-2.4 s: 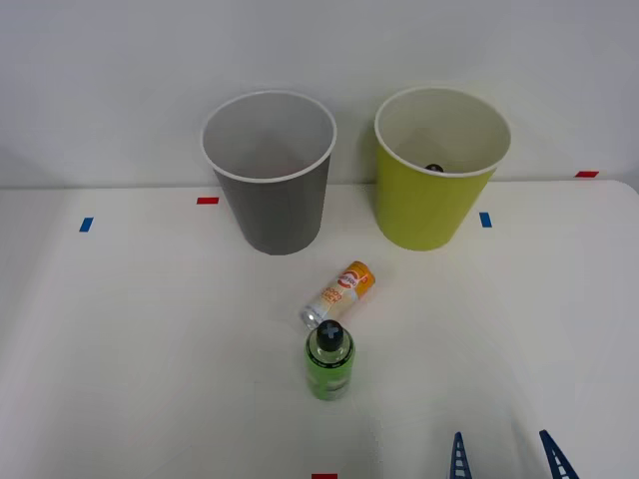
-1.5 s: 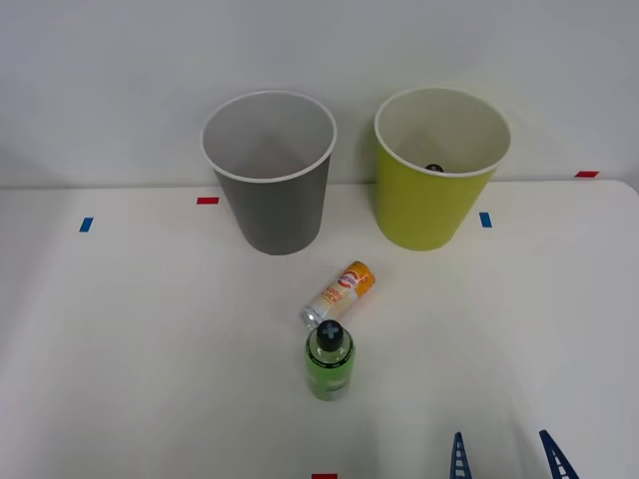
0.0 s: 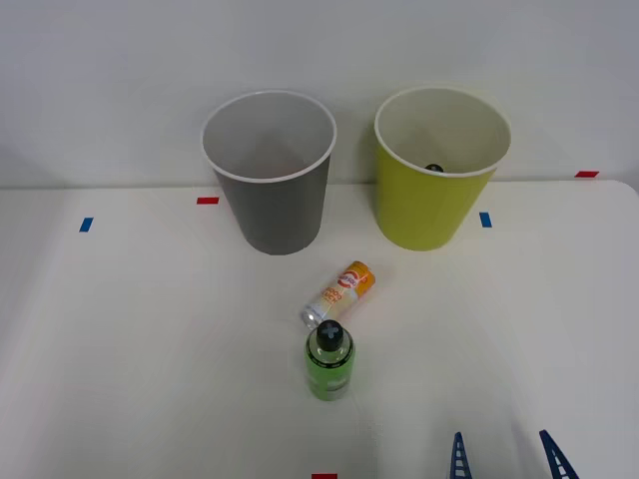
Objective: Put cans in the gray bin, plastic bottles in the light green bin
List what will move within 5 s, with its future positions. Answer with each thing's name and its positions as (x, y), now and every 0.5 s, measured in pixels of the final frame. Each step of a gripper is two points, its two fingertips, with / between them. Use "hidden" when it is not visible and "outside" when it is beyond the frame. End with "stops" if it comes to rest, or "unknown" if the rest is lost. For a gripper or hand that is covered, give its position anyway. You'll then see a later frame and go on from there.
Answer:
robot's right gripper: (462, 438)/(540, 436) (461, 438)/(539, 437) (441, 441)/(516, 436) (406, 428)/(476, 403) (348, 424)/(411, 380) (318, 393)/(380, 348) (296, 360)/(353, 315) (287, 364)/(343, 314) (285, 362)/(339, 313) (302, 341)/(315, 329) (315, 340)/(326, 331)

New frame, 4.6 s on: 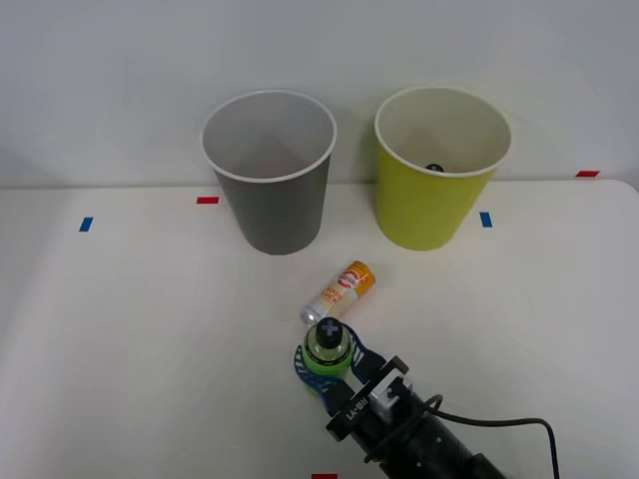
green-label plastic bottle: (327, 359) (342, 362) (377, 365) (386, 296) (400, 224) (440, 132) (459, 72) (464, 49) (469, 41) (471, 38) (443, 106)
robot's right gripper: (304, 340)/(314, 330) (319, 341)/(330, 332) (358, 341)/(371, 332) (349, 308)/(363, 300) (382, 192)/(396, 189) (423, 87)/(436, 88) (451, 24)/(463, 27) outside outside outside/(482, 1) (456, 2)/(488, 6)

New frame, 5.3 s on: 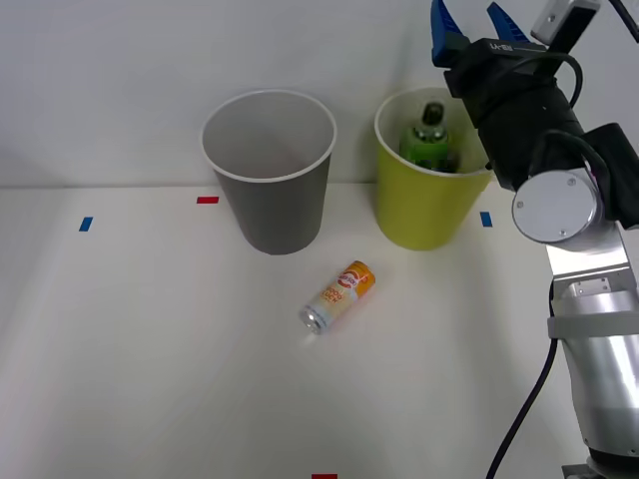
green-label plastic bottle: (424, 151) (424, 155) (425, 159) stops
yellow-label plastic bottle: (430, 192) (443, 184) hidden hidden (416, 184) (417, 174) stops
robot's right gripper: outside/(490, 6) outside/(481, 7) (444, 29)/(496, 39) (468, 128)/(524, 131) (481, 226)/(541, 225) (476, 259)/(540, 254) (476, 301)/(541, 289) (474, 354)/(533, 344) (471, 400)/(527, 391) (456, 431)/(511, 419) (454, 442)/(512, 423)

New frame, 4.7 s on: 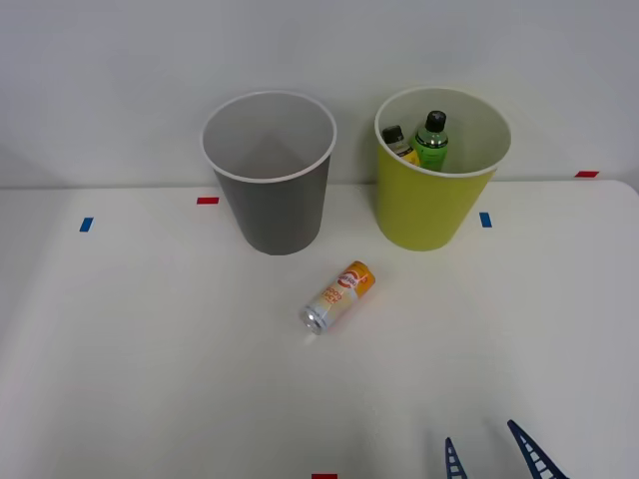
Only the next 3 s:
robot's right gripper: (452, 442)/(508, 427) (454, 445)/(519, 424) (460, 446)/(533, 425) stops

